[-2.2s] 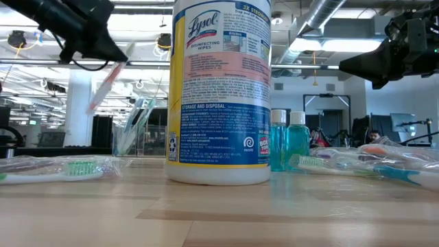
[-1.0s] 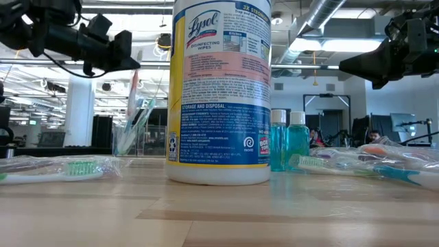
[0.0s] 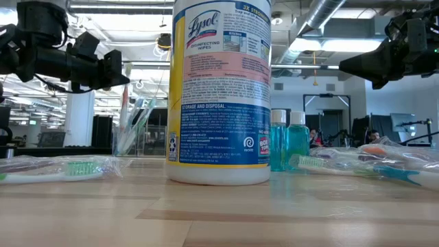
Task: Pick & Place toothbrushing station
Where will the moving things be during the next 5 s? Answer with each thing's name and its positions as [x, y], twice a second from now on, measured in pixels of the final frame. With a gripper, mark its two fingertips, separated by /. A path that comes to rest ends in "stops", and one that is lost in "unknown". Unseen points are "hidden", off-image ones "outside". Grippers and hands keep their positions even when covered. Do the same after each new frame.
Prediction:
wrapped orange toothbrush: [125, 101] [126, 109] [128, 118] stops
robot's left gripper: [128, 80]/[128, 80] [131, 90]/[131, 90] [132, 102]/[132, 102] [132, 104]/[133, 104] [129, 103]/[136, 102] [130, 93]/[138, 91] [127, 92]/[135, 92] [133, 81]/[138, 81] [128, 103]/[128, 100] [94, 145]/[90, 138] [73, 150]/[67, 138]

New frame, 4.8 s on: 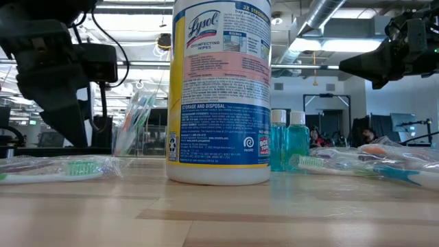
wrapped purple toothbrush: [49, 165] [49, 165] [49, 165] [49, 165] [52, 166] [56, 164] [80, 132] [109, 93] [124, 72] [122, 74] [131, 76]
robot's left gripper: [82, 147]/[78, 137] [70, 158]/[65, 147] [64, 168]/[60, 158] [67, 166]/[64, 155] [67, 170]/[67, 161] [72, 165]/[72, 164] [106, 125]/[106, 125] [137, 65]/[137, 65] [134, 49]/[134, 49] [122, 52]/[122, 52] [135, 52]/[135, 52]

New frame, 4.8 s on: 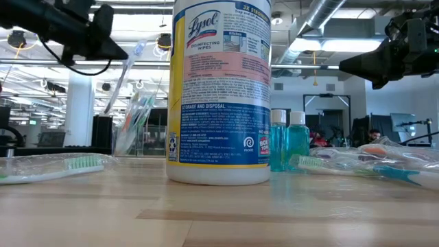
wrapped purple toothbrush: [124, 76] [138, 76] [141, 80] [140, 86] [138, 93] [136, 99] [135, 114] [135, 120] stops
robot's left gripper: [127, 56]/[127, 56] [139, 55]/[139, 55] [141, 58]/[141, 58] [145, 65]/[145, 65] [139, 74]/[139, 74] [135, 80]/[135, 80] [136, 97]/[136, 97] [136, 108]/[136, 108] [134, 107]/[138, 106] [134, 107]/[142, 105] [139, 104]/[145, 102]

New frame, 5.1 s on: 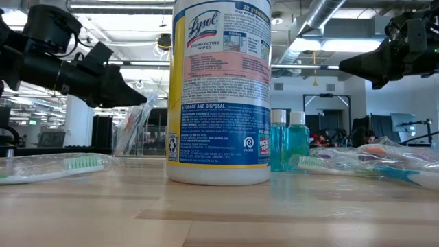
wrapped green toothbrush: [45, 172] [45, 172] [45, 172] [45, 172] [45, 172] [45, 172] [45, 172] [45, 172] [45, 172] [49, 164] [53, 155]
robot's left gripper: [140, 102]/[146, 100] [142, 79]/[140, 69] [113, 52]/[98, 27] [77, 14]/outside outside [12, 78]/outside [39, 118]/[36, 96] [34, 155]/[32, 140] [36, 165]/[33, 151] [33, 179]/[30, 169] [41, 173]/[41, 173]

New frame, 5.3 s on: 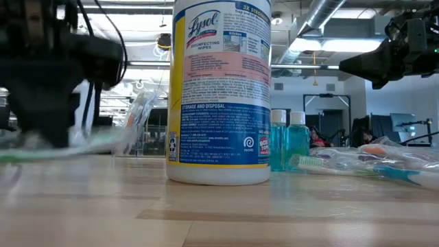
wrapped green toothbrush: [56, 150] [77, 95] [99, 76] [116, 59] [121, 56] [126, 65] [133, 74] [130, 84] [125, 96] [125, 104] [126, 112]
robot's left gripper: [61, 148]/[61, 148] [123, 74]/[123, 74] [130, 56]/[130, 56] [133, 37]/[133, 37] [130, 36]/[130, 36] [135, 49]/[135, 49] [138, 56]/[138, 56] [135, 66]/[135, 66] [128, 75]/[128, 75] [128, 76]/[128, 76] [130, 92]/[130, 92]

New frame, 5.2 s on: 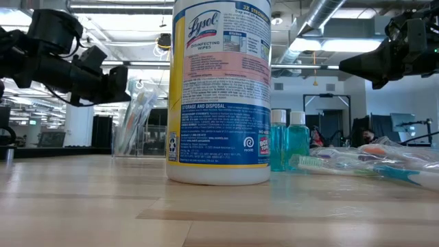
robot's left gripper: [130, 98]/[130, 98] [129, 106]/[130, 106] [128, 105]/[132, 104] [126, 105]/[134, 103] [127, 85]/[134, 84] [123, 59]/[128, 54] [125, 33]/[127, 25] [126, 29]/[126, 20] stops
robot's right gripper: [340, 65]/[339, 67] [340, 65]/[339, 67] [340, 65]/[339, 67] [340, 65]/[339, 67] [340, 64]/[339, 66] [341, 64]/[340, 67] [345, 79]/[344, 83] [343, 98]/[343, 102] [353, 134]/[354, 136] [345, 141]/[347, 142] [343, 140]/[347, 143]

